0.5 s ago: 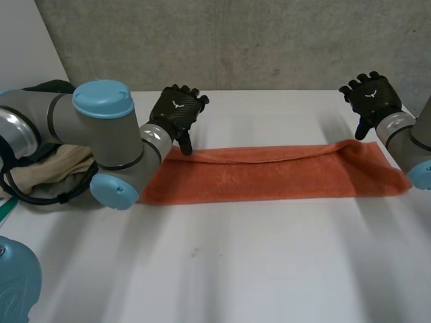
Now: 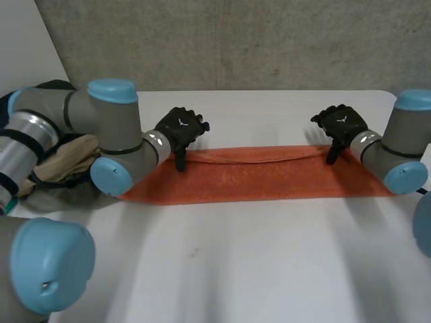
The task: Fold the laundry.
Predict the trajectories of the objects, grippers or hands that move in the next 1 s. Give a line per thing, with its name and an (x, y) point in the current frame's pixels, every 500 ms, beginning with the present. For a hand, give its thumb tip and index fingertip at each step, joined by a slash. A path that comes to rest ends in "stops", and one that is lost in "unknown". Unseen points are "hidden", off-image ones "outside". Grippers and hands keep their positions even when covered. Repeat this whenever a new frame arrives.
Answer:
left black robot hand: (181, 170)/(207, 129) (174, 129)/(198, 86) (169, 100)/(188, 48)
right black robot hand: (329, 163)/(312, 120) (322, 146)/(305, 101) (321, 128)/(309, 81)

